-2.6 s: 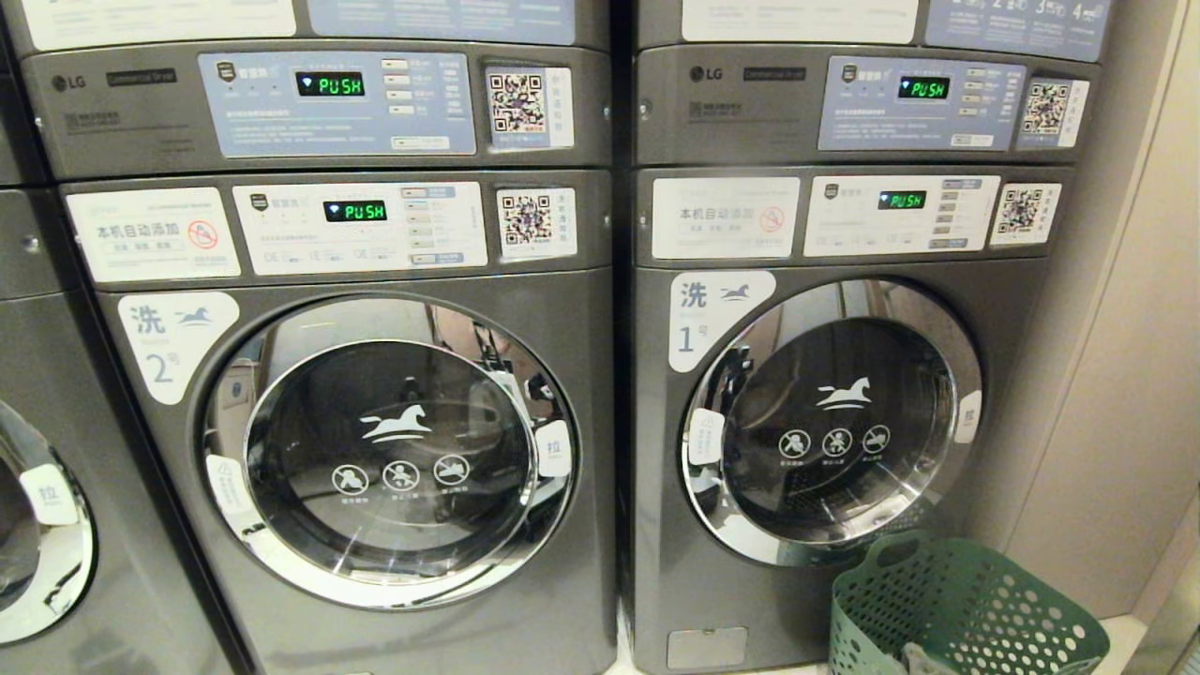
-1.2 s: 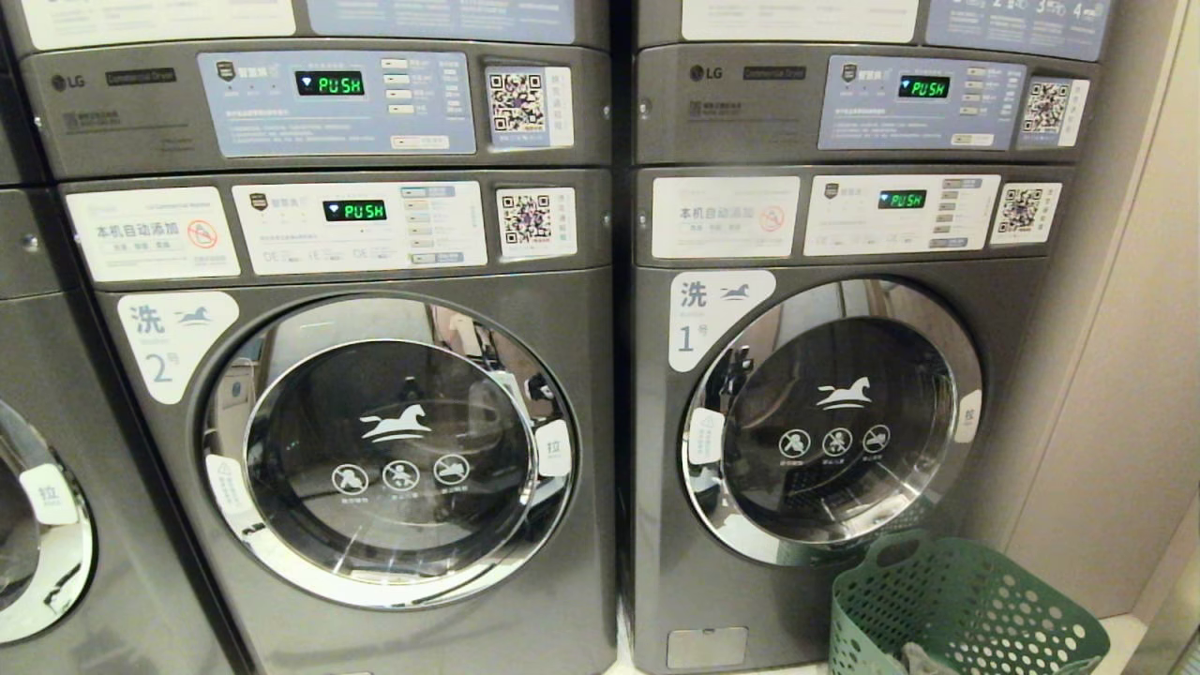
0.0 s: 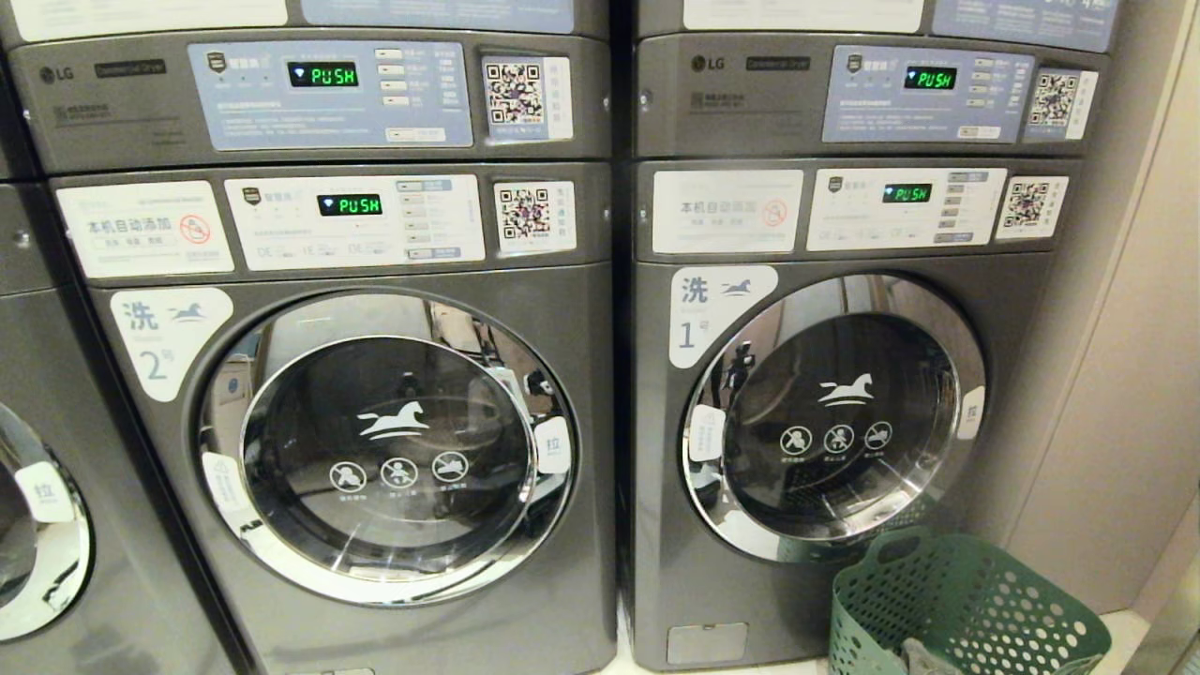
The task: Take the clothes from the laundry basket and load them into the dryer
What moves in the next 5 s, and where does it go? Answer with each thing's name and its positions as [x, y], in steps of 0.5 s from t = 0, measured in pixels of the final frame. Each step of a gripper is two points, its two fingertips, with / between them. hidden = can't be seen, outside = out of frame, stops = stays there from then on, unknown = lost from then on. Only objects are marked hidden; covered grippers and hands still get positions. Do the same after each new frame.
grey denim garment: [932, 662] [949, 649] [958, 634] [962, 630] [962, 630] [962, 630] [962, 630] [962, 630] [962, 628] [967, 612] [971, 595]

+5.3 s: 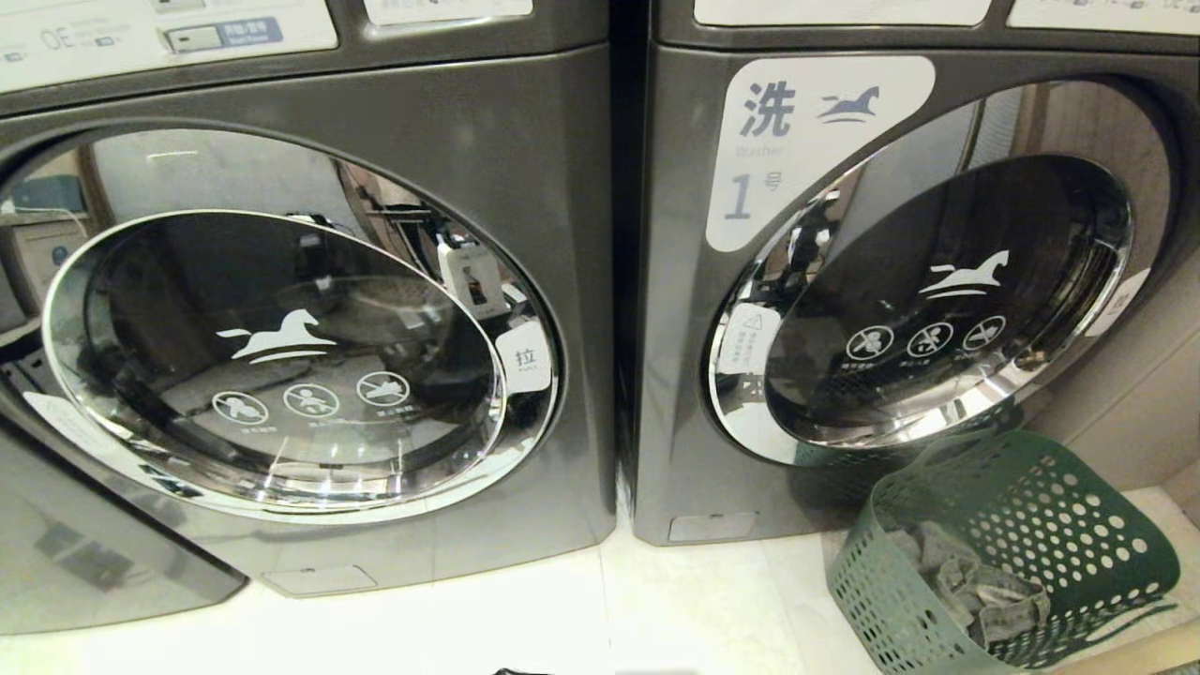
grey denim garment: [973, 587] [984, 564] [996, 541] [1010, 520] [1037, 506] [1063, 492] [1074, 486] stops
right gripper: outside outside outside outside outside outside outside outside [1114, 525]/[1149, 480] [1070, 514]/[1105, 456] [1048, 508]/[1081, 447]

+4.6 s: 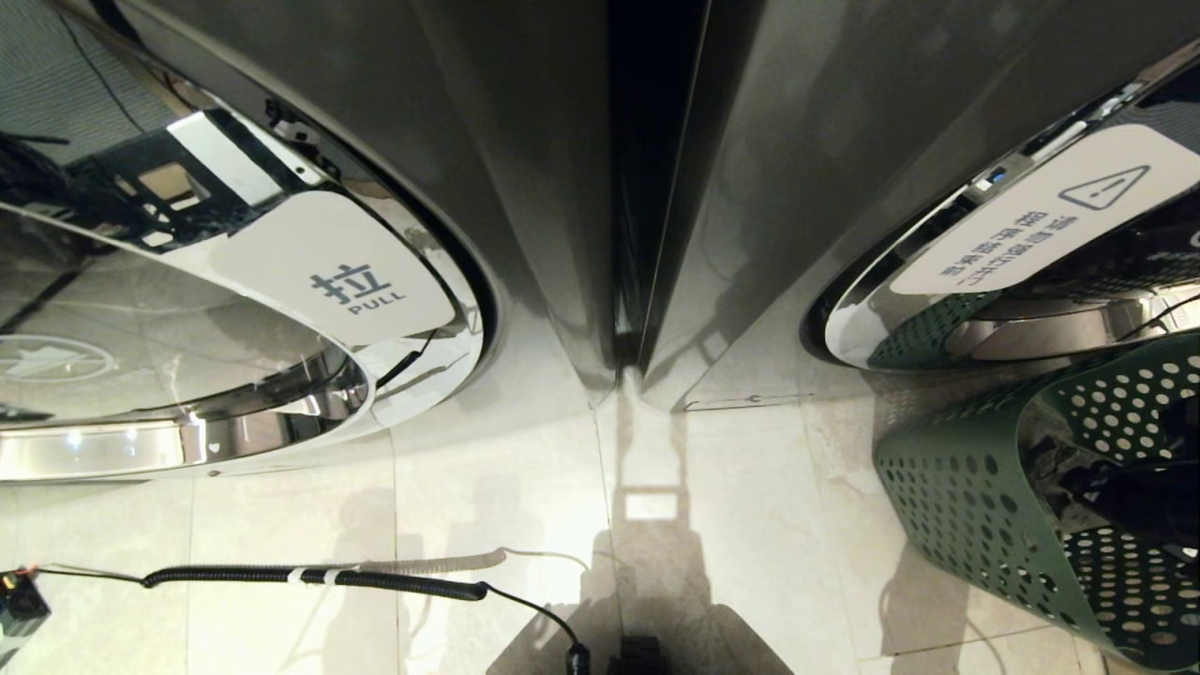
grey denim garment: [1074, 486] [1074, 486] [1074, 486] [1074, 486] [1086, 500] [1109, 526] [1131, 552] [1139, 544] [1138, 514] [1110, 531] [1084, 572]
right gripper: [1059, 512]/[1095, 450] [1045, 507]/[1077, 446] [1041, 498]/[1070, 450] [1043, 487]/[1058, 463] [1063, 489]/[1071, 478] [1098, 501]/[1107, 491] [1133, 514]/[1143, 505] outside outside outside [1177, 529]/[1187, 518]

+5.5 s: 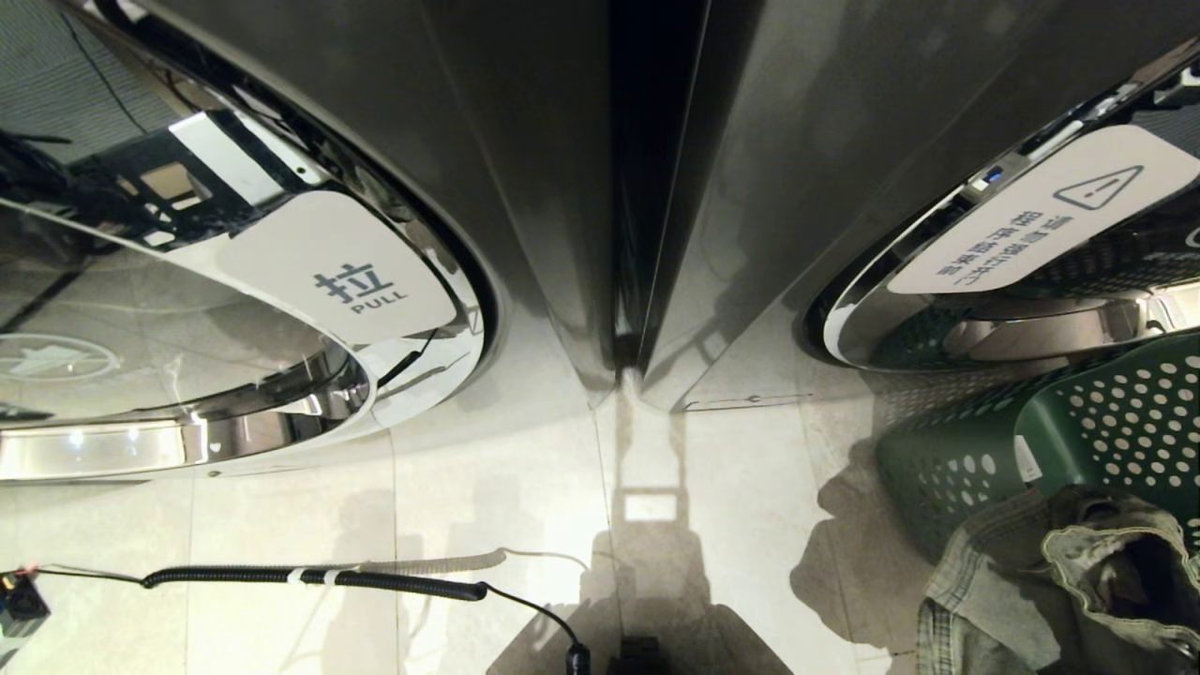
right gripper: [1136, 574]/[1146, 562] [1124, 580]/[1133, 569] [1138, 574]/[1148, 563] [1159, 565]/[1169, 554] stops

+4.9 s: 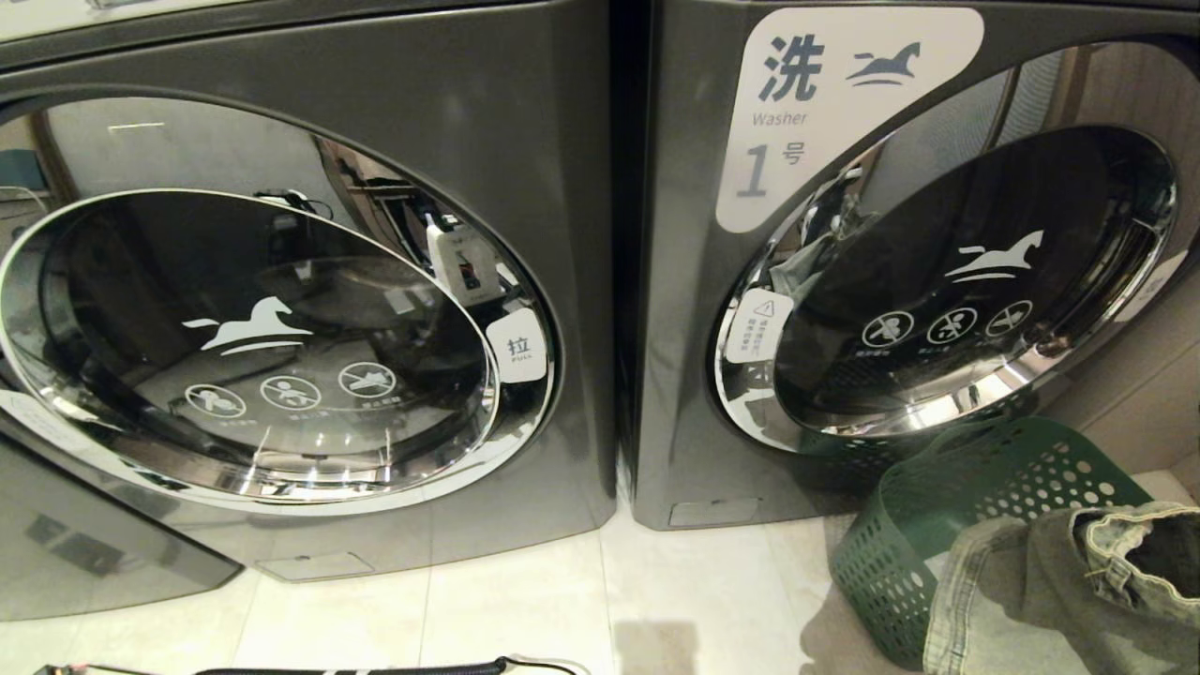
grey denim garment: [1073, 602] [1077, 610] [1090, 618] [1105, 626] [1098, 651] [1048, 660] [991, 662] stops

